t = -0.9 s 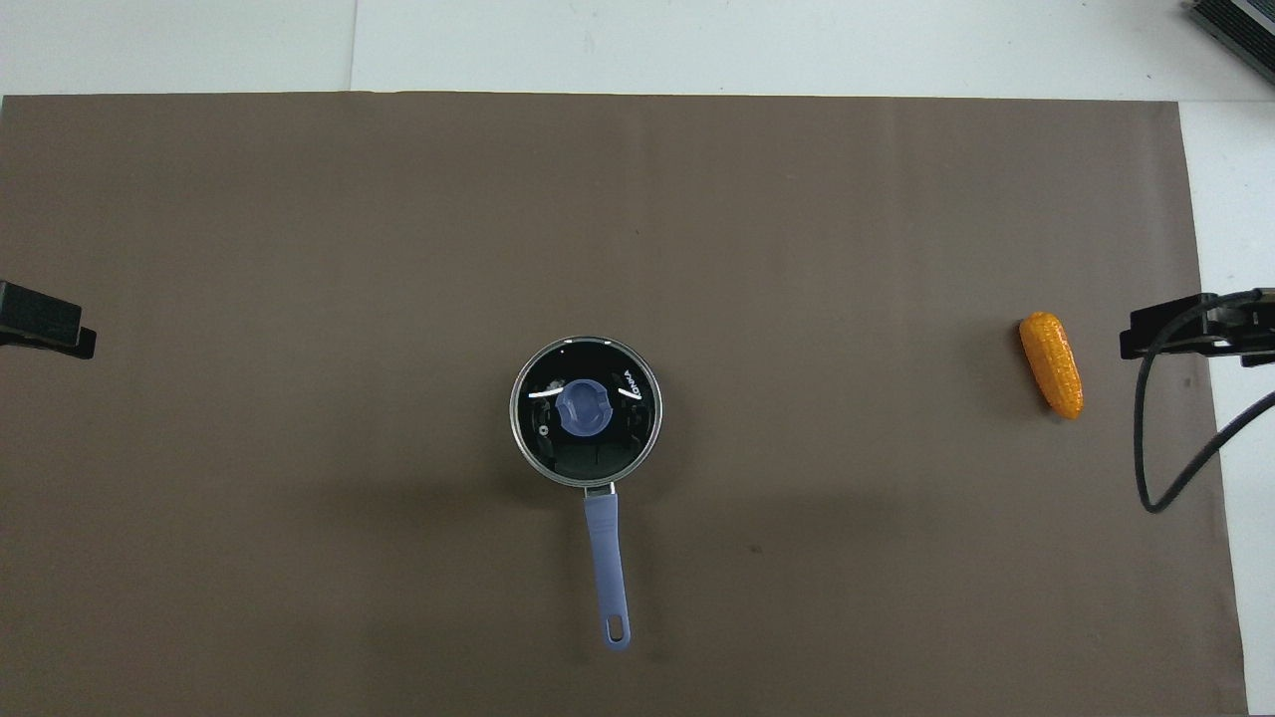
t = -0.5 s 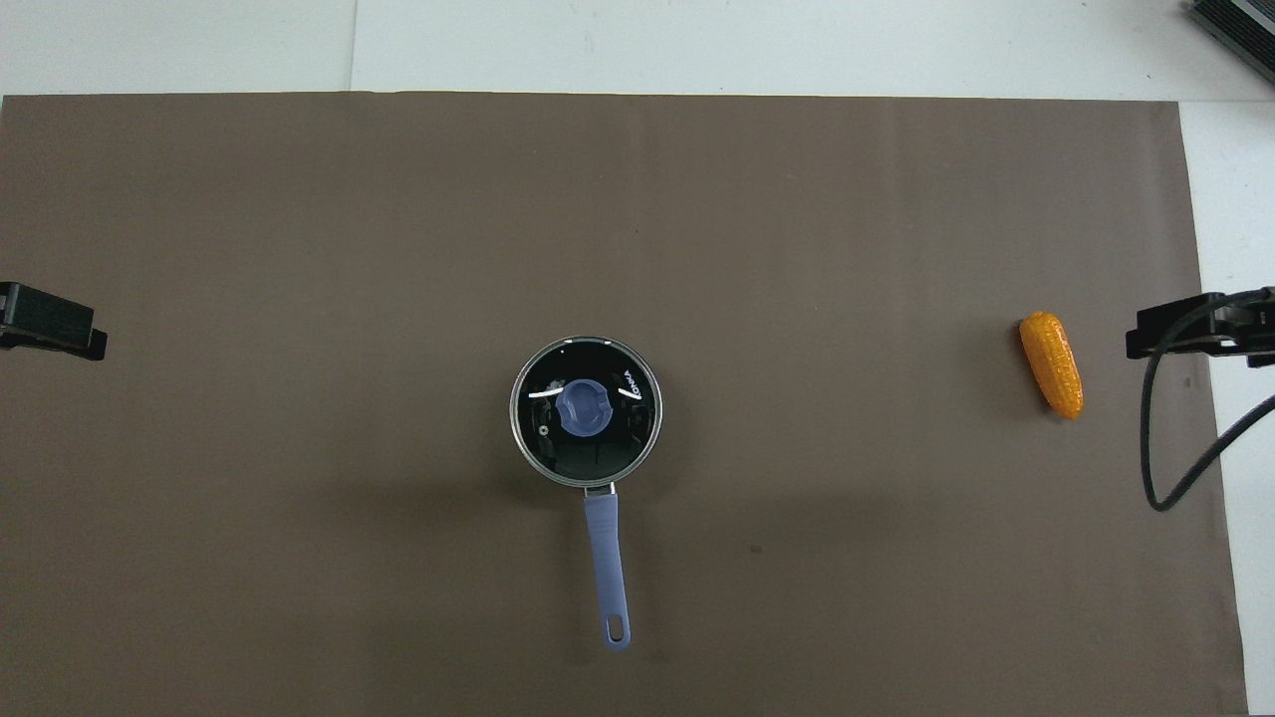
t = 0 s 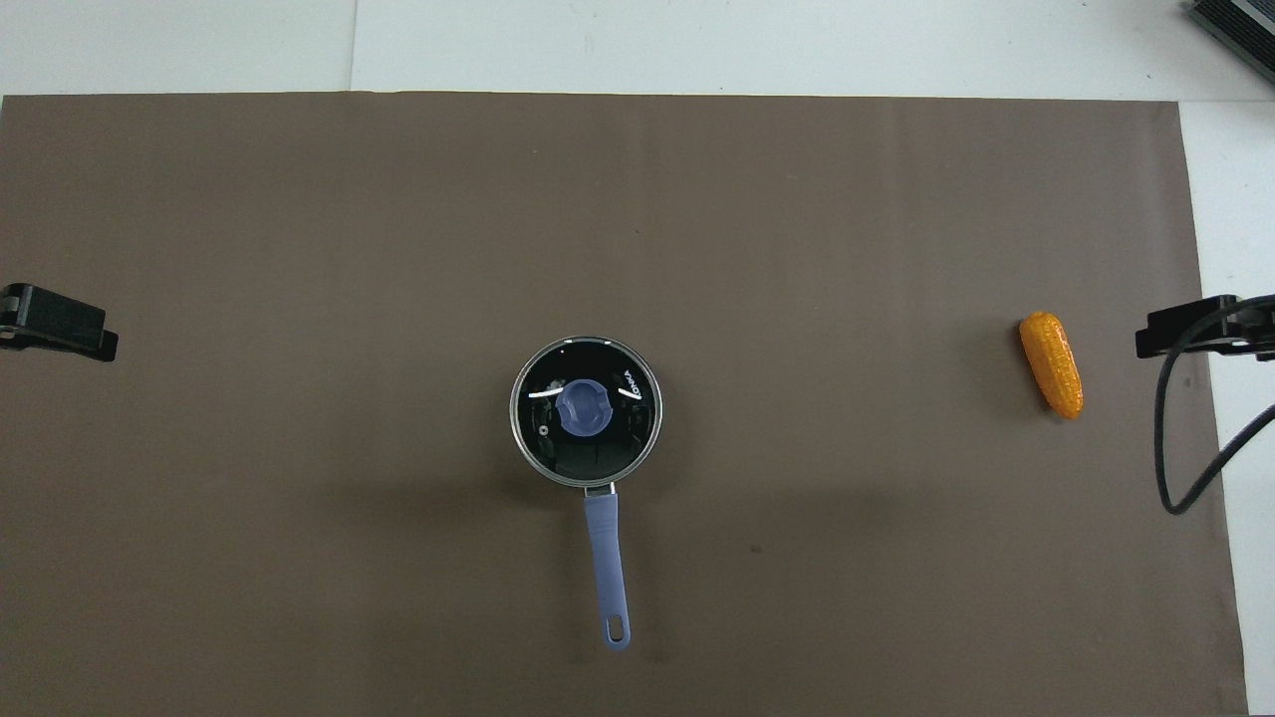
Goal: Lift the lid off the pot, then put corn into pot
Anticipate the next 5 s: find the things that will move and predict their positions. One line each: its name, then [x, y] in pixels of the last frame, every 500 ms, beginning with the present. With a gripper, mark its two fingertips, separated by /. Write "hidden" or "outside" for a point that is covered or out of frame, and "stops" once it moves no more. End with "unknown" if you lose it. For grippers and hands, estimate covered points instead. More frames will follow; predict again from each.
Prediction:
glass lid with blue knob: [586, 410] [586, 410] [586, 410] [586, 410] [586, 410] [585, 405] [584, 399] [504, 355] [375, 322] [306, 351] [252, 394]
yellow corn cob: [1050, 364] [1050, 364] [1050, 364] [1050, 364] [1050, 364] [1053, 350] [1057, 334] [1022, 326] [912, 325] [762, 350] [605, 381]
robot's left gripper: [99, 346]/outside [159, 355]/[47, 350] [373, 361]/[274, 353] [526, 374]/[437, 373] [618, 396]/[540, 399] [618, 411]/[554, 416] [603, 406]/[558, 411] [517, 355]/[467, 362] [383, 319]/[334, 329] [283, 363]/[237, 374] [263, 385]/[197, 396]
robot's right gripper: [1258, 347]/[1146, 344] [1203, 323]/[1117, 340] [1121, 311]/[1053, 334] [1086, 331]/[1027, 359] [1076, 344]/[1028, 367] [1052, 348]/[1029, 358] [1065, 325]/[1039, 332] [1039, 316]/[1009, 322] [917, 317]/[885, 320] [757, 342]/[724, 343] [632, 377]/[601, 378]

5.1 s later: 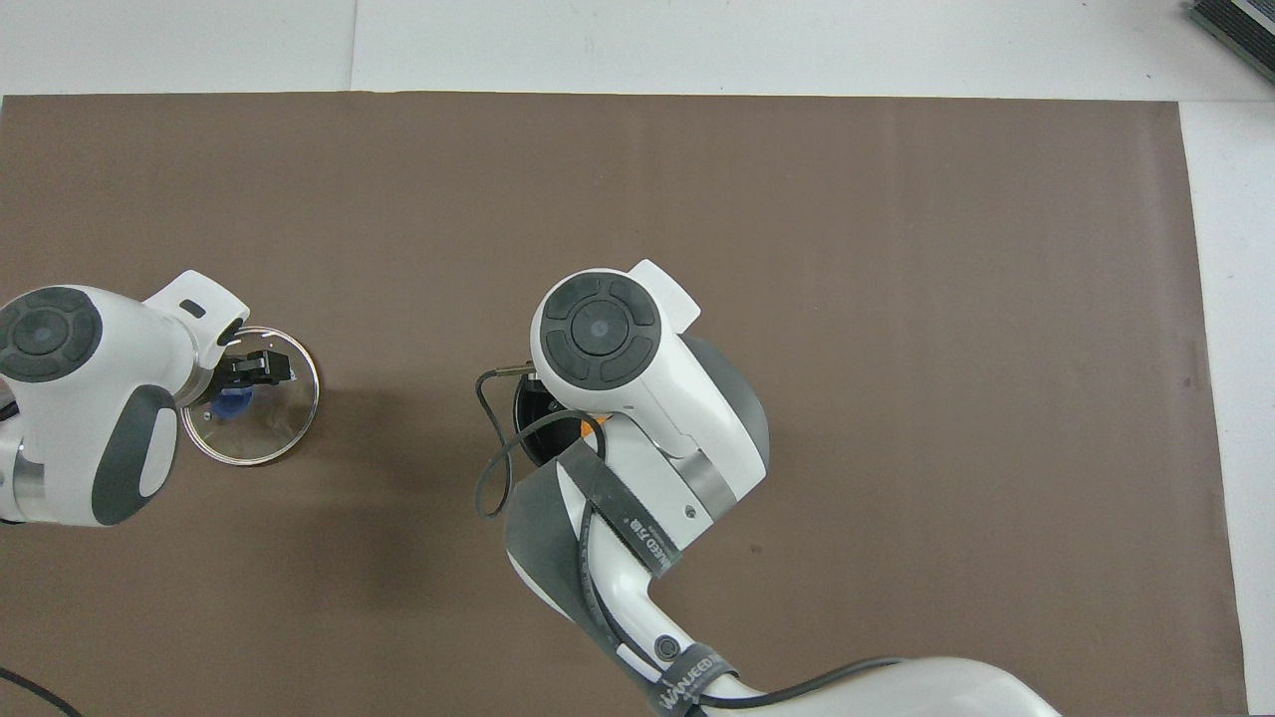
yellow corn cob: [592, 388] hidden hidden hidden [606, 414] stops
robot's left gripper: [266, 374]/[190, 386] [273, 324]/[192, 331] [246, 303]/[160, 304] [178, 320]/[78, 317] [123, 334]/[11, 328] stops
robot's right gripper: [616, 381]/[586, 381] [606, 397]/[577, 399] [612, 406]/[584, 408] [623, 411]/[566, 414] [655, 366]/[578, 364] [803, 310]/[714, 298] [1020, 305]/[916, 298] [1207, 339]/[1087, 330] outside/[1215, 348] outside/[1174, 378] outside/[1165, 372]

